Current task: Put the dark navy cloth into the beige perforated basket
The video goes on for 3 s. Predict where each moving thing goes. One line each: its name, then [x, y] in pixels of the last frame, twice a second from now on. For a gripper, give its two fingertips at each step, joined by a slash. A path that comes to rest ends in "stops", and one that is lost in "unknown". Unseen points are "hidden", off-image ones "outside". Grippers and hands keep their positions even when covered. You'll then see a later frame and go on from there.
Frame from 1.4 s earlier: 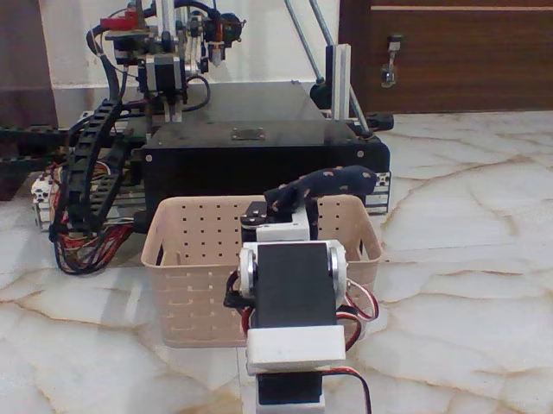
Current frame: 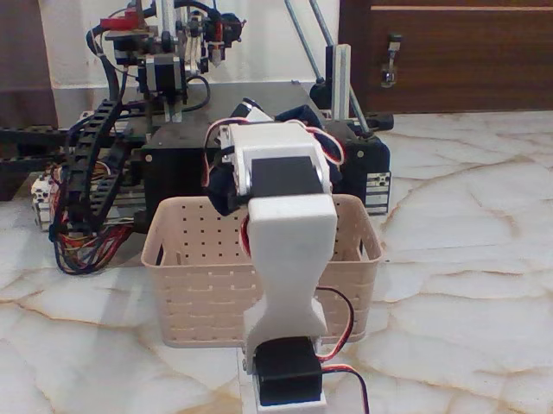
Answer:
dark navy cloth: [276, 160] [270, 194] [263, 228] [259, 248] stops
white robot gripper: [282, 140]/[268, 148] [281, 149]/[261, 162] [281, 159]/[254, 176] [281, 162]/[255, 179] [282, 164]/[268, 173] [286, 192]/[275, 198] [292, 219]/[282, 223]

